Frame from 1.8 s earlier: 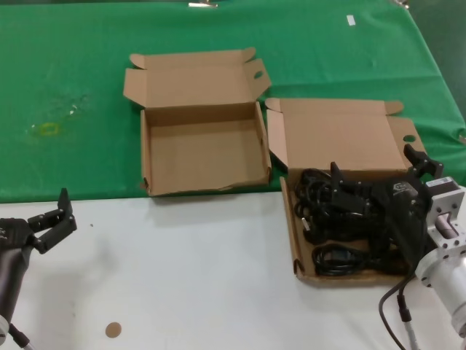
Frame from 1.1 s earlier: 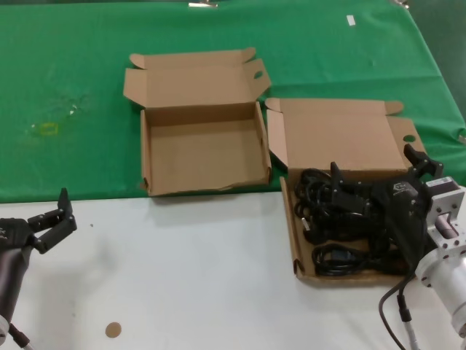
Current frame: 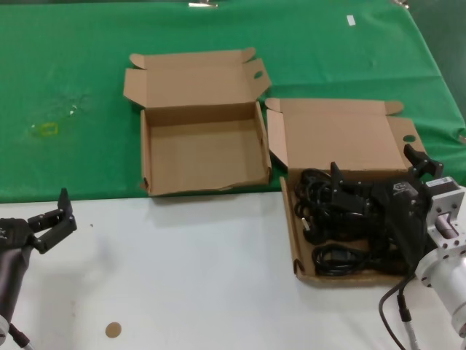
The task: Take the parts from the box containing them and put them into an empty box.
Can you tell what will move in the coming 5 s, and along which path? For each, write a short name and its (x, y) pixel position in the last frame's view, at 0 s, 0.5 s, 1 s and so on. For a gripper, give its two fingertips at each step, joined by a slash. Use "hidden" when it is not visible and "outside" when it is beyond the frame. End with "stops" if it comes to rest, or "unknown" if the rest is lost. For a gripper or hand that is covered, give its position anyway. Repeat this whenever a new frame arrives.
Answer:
bundled black power cord: (355, 207) (355, 207) (355, 207) (355, 207) (355, 207) (355, 207) (355, 207) (355, 207) (355, 204) (345, 180) (296, 144)
robot's left gripper: outside/(66, 190) outside/(65, 189) outside/(59, 186) (9, 184)/(46, 182) (20, 182)/(35, 181) (25, 181)/(31, 181) stops
robot's right gripper: (337, 168)/(407, 150) (337, 168)/(407, 150) (338, 168)/(408, 150) (336, 185)/(402, 148) (366, 243)/(413, 183) (381, 262)/(414, 200) (377, 245)/(404, 192) (372, 232)/(387, 202) (371, 220)/(378, 207) (361, 192)/(368, 180) (309, 159)/(313, 147)

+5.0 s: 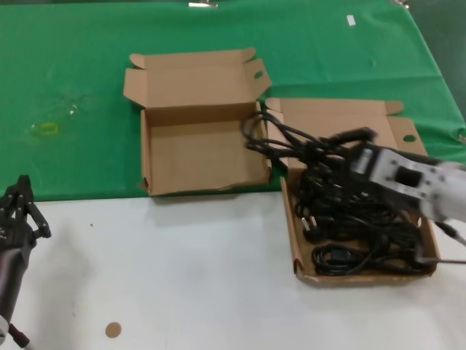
bundled black power cord: (296, 144) (246, 132) (211, 124) (204, 133) (204, 142) stops
robot's left gripper: (25, 181)/(31, 181) (25, 181)/(31, 181) (25, 181)/(31, 181) (25, 181)/(31, 181) (25, 181)/(31, 181) (24, 181)/(32, 181) (17, 182)/(38, 181) outside/(54, 184) outside/(62, 188) outside/(66, 190) outside/(66, 190)
robot's right gripper: (309, 159)/(313, 147) (247, 139)/(250, 126) (217, 134)/(220, 122) (212, 135)/(215, 122) (211, 139)/(218, 112) (210, 148)/(226, 103) (216, 157)/(251, 102) (235, 158)/(284, 109) (265, 158)/(324, 121) (304, 162)/(371, 138) (329, 166)/(398, 149)

